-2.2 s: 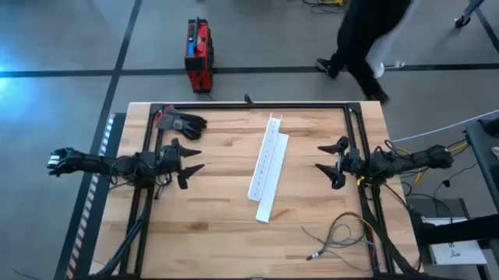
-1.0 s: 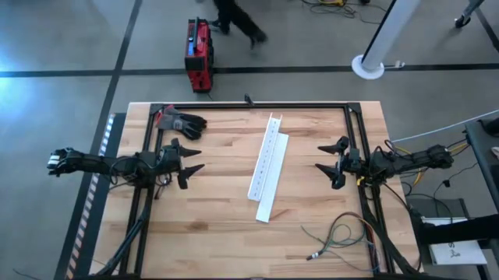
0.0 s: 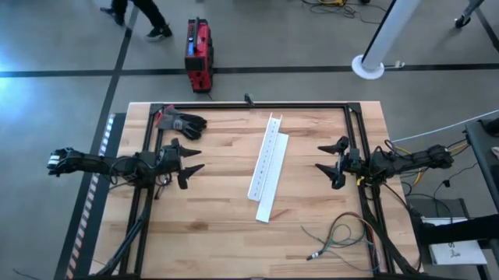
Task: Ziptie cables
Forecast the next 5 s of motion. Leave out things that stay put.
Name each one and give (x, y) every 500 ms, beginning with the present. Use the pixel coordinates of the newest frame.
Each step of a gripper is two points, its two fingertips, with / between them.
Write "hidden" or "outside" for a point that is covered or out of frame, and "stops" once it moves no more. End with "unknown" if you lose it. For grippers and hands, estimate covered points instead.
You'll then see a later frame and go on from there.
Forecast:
left gripper: (202, 152)/(205, 165) (202, 152)/(205, 165) (202, 152)/(205, 165) (202, 152)/(205, 165) (202, 152)/(205, 165) (202, 151)/(205, 164) (202, 151)/(205, 163) (201, 148)/(203, 160) (206, 153)/(208, 163) (213, 158)/(215, 169) (217, 163)/(219, 175)
right gripper: (317, 148)/(315, 164) (317, 148)/(315, 164) (317, 148)/(315, 164) (317, 148)/(315, 164) (317, 148)/(315, 164) (317, 148)/(316, 163) (317, 148)/(317, 162) (315, 152)/(315, 168) (308, 166)/(309, 181) (307, 191)/(309, 205) (311, 223)/(317, 237)

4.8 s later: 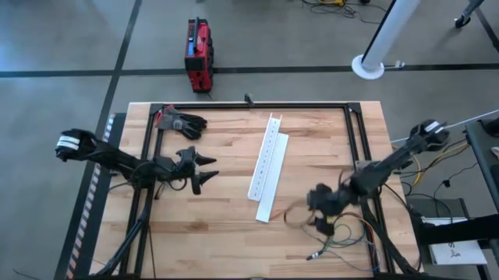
white slotted wire duct: (264, 158) (264, 158) (264, 158) (264, 158) (266, 158) (275, 157) stops
flat white duct cover: (272, 177) (272, 177) (272, 177) (272, 177) (278, 176) (307, 169) (319, 166) stops
multicolored cable bundle: (342, 240) (342, 240) (341, 238) (334, 224) (331, 219) (330, 220) (328, 221) (326, 220) stops
left gripper: (217, 160)/(219, 172) (218, 166)/(220, 179) (218, 163)/(220, 175) (224, 163)/(227, 174) (246, 170)/(250, 182) (266, 176)/(269, 187) (249, 186)/(247, 196) (211, 203)/(205, 212) (189, 214)/(181, 223) (174, 222)/(167, 228) (160, 229)/(153, 233)
right gripper: (310, 208)/(313, 223) (314, 245)/(323, 257) (318, 246)/(321, 250) (303, 211)/(304, 214) (300, 202)/(300, 205) (298, 206)/(299, 209) (294, 210)/(295, 213) (291, 207)/(291, 210) (290, 203)/(291, 206) (290, 200)/(290, 203) (289, 197)/(290, 200)

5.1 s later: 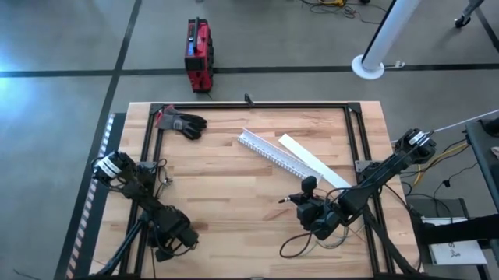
black zip tie: (152, 253) (157, 252) (162, 252) (167, 249) (169, 247) (171, 243) (175, 237) (179, 231) (207, 210) (236, 193) (233, 194)
left gripper: (157, 231)/(150, 234) (162, 229)/(157, 232) (168, 228)/(164, 230) (174, 222)/(171, 223) (179, 216)/(176, 218) (184, 212)/(181, 214) (195, 205)/(193, 207) (206, 197)/(204, 200) (235, 182)/(235, 185) (263, 172)/(264, 175) (262, 177)/(263, 179)

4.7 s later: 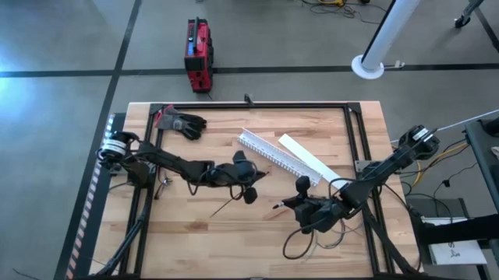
multicolored cable bundle: (319, 220) (319, 220) (319, 219) (319, 219) (319, 219) (320, 219) (316, 220) (313, 221) (310, 222) (296, 222) (276, 225)
black zip tie: (239, 194) (229, 195) (225, 193) (226, 192) (228, 192) (232, 190) (244, 197) (256, 203) (253, 209) (249, 214) (249, 215)
left gripper: (266, 173)/(267, 175) (259, 180)/(260, 182) (257, 182)/(258, 185) (259, 182)/(260, 184) (262, 181)/(263, 184) (262, 176)/(263, 178) (258, 176)/(259, 179) (254, 177)/(254, 179) (244, 178)/(244, 181) (240, 181)/(240, 183) (239, 181)/(239, 184)
right gripper: (282, 201)/(283, 204) (282, 201)/(283, 204) (283, 201)/(283, 204) (283, 201)/(284, 204) (283, 201)/(284, 204) (285, 200)/(286, 203) (280, 199)/(281, 202) (275, 198)/(275, 201) (269, 198)/(270, 202) (248, 205)/(249, 208) (225, 216)/(228, 223)

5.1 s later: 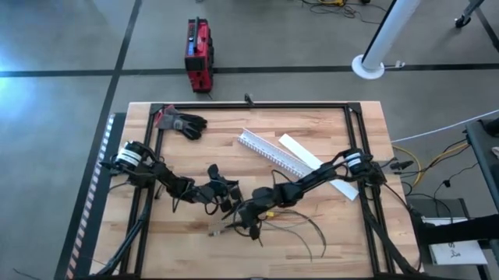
multicolored cable bundle: (273, 226) (273, 226) (273, 223) (271, 218) (269, 213) (264, 207) (264, 205) (262, 205) (264, 208) (265, 210) (268, 216)
black zip tie: (249, 215) (248, 215) (247, 215) (246, 215) (246, 215) (248, 217) (248, 217) (246, 222) stops
left gripper: (238, 181)/(239, 184) (241, 182)/(241, 184) (245, 182)/(245, 184) (246, 181)/(246, 184) (246, 181)/(246, 184) (248, 182)/(248, 184) (249, 182)/(249, 184) (249, 186)/(249, 189) (251, 191)/(251, 193) (251, 189)/(251, 191) (250, 186)/(250, 189)
right gripper: (221, 219)/(225, 227) (260, 208)/(267, 220) (285, 215)/(290, 226) (285, 205)/(288, 210) (298, 205)/(303, 215) (286, 189)/(289, 194) (278, 187)/(281, 192) (280, 192)/(284, 202) (275, 187)/(279, 195) (278, 196)/(281, 204) (284, 207)/(287, 213)

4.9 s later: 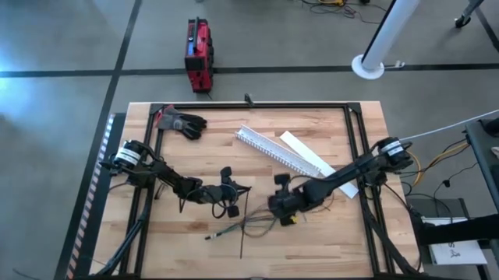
right gripper: (285, 207)/(287, 212) (283, 208)/(286, 215) (281, 208)/(284, 217) (282, 208)/(284, 214) (286, 205)/(289, 213) (289, 197)/(294, 208) (289, 190)/(296, 202) (284, 183)/(292, 195) (279, 181)/(287, 193) (276, 183)/(285, 194) (275, 184)/(284, 195)

